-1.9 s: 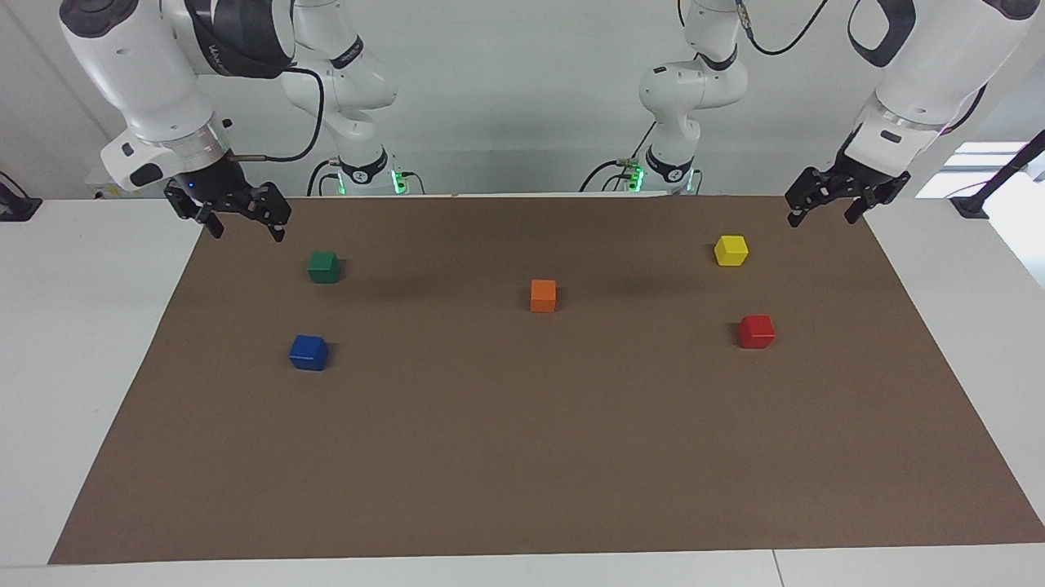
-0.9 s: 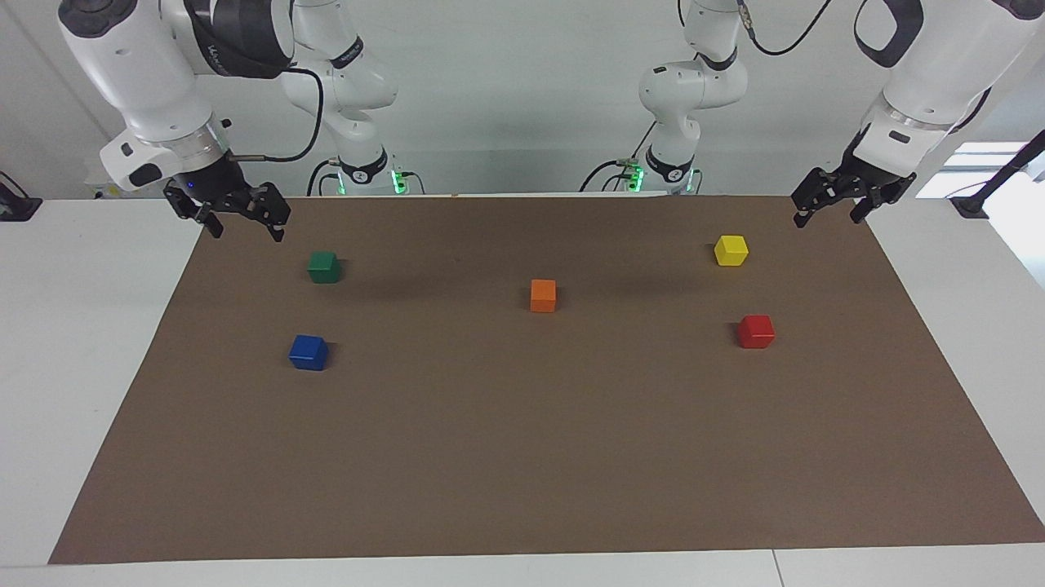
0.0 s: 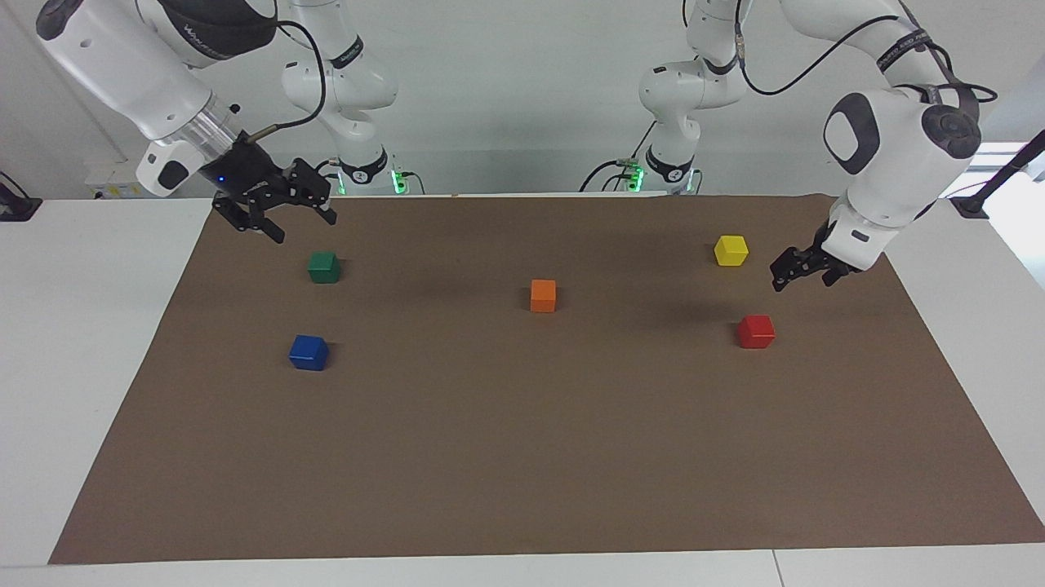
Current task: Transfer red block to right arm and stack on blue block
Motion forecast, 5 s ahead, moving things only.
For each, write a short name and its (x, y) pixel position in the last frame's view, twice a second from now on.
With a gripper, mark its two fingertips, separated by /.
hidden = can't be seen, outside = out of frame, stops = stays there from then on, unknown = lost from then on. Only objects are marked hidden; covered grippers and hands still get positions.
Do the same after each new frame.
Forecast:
red block: (754, 331) (754, 331) (754, 331) (756, 331) (760, 326) (748, 287) (693, 233) (646, 220) (596, 223) (578, 226) (556, 236)
robot's left gripper: (773, 300)/(818, 295) (753, 321)/(796, 317) (747, 332)/(790, 329) (743, 337)/(785, 335) (744, 337)/(768, 336) (746, 300)/(766, 292) (694, 239)/(700, 221) (651, 238)/(646, 213) (590, 246)/(582, 223) (571, 250)/(561, 228) (553, 255)/(543, 234)
robot's right gripper: (314, 238)/(354, 211) (401, 249)/(410, 206) (469, 225)/(449, 188) (509, 239)/(480, 207) (530, 260)/(502, 230) (536, 261)/(508, 231) (539, 262)/(511, 231) (551, 259)/(523, 228) (573, 259)/(546, 228) stops

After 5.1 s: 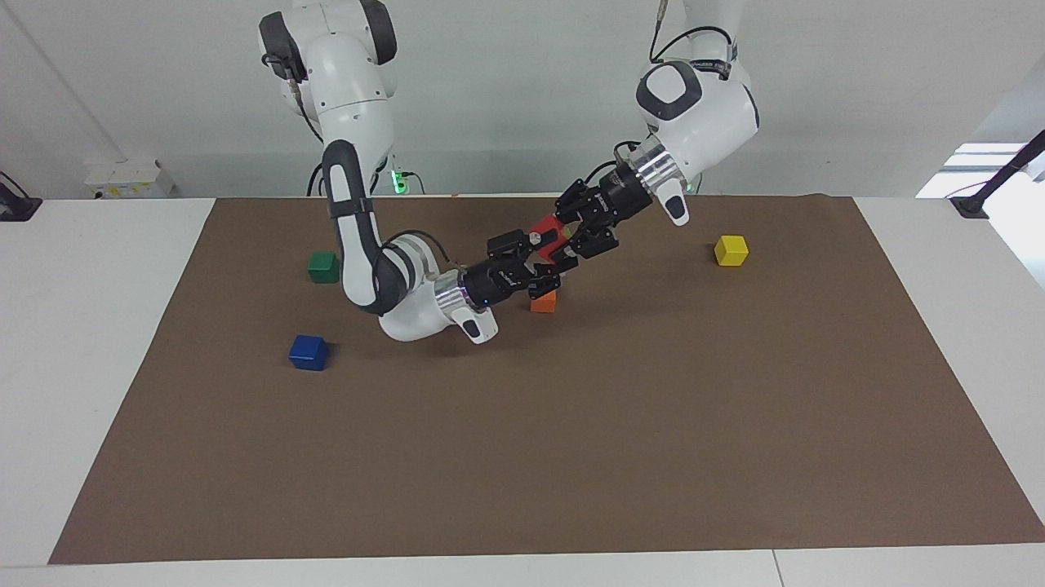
red block: (550, 238) (550, 242) (553, 247) (556, 248) (538, 249) (506, 258) (436, 261) (351, 270) (285, 290) (280, 322) (286, 339)
robot's left gripper: (551, 258)/(541, 236) (553, 265)/(543, 243) (555, 265)/(543, 240) (582, 276)/(560, 239) (659, 291)/(628, 252) (715, 286)/(689, 251) (759, 280)/(754, 252) (780, 268)/(807, 244) (808, 233)/(854, 217) (805, 223)/(858, 212) (789, 221)/(840, 211)
robot's right gripper: (576, 259)/(556, 233) (577, 261)/(562, 241) (578, 263)/(564, 243) (580, 265)/(566, 243) (565, 267)/(554, 246) (523, 286)/(522, 268) (442, 288)/(454, 272) (347, 285)/(373, 279) (278, 306)/(308, 307) (272, 351)/(303, 351) (275, 358)/(304, 358)

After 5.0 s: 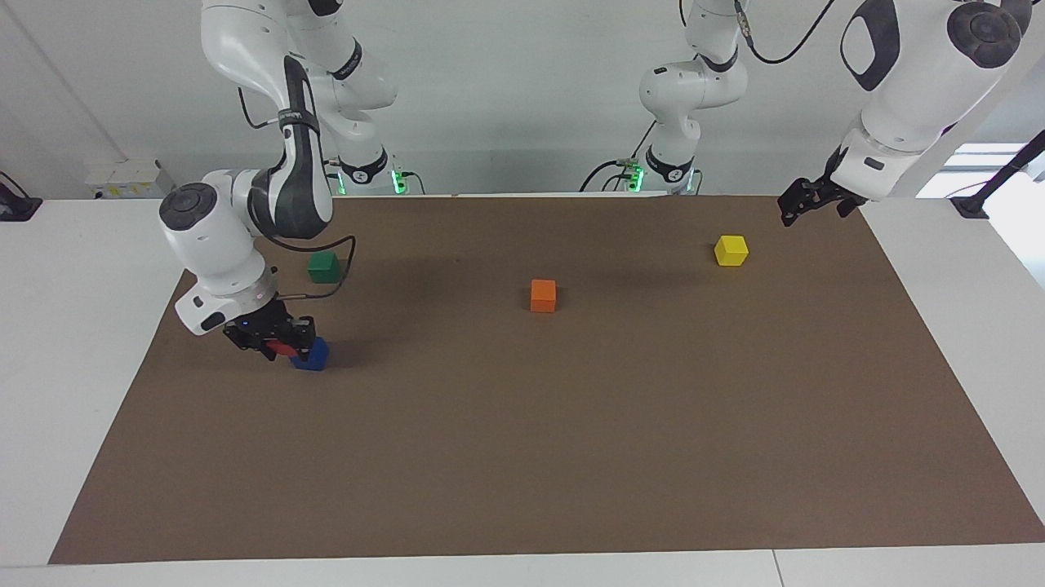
robot's right gripper: (275, 358)/(304, 358) (281, 362)/(310, 361) (283, 362)/(311, 362) (281, 362)/(309, 362) (282, 361)/(310, 361) (282, 361)/(310, 361) (277, 358)/(319, 358) (272, 350)/(319, 350) (245, 302)/(299, 301) (227, 228)/(285, 227) (223, 230)/(280, 231)

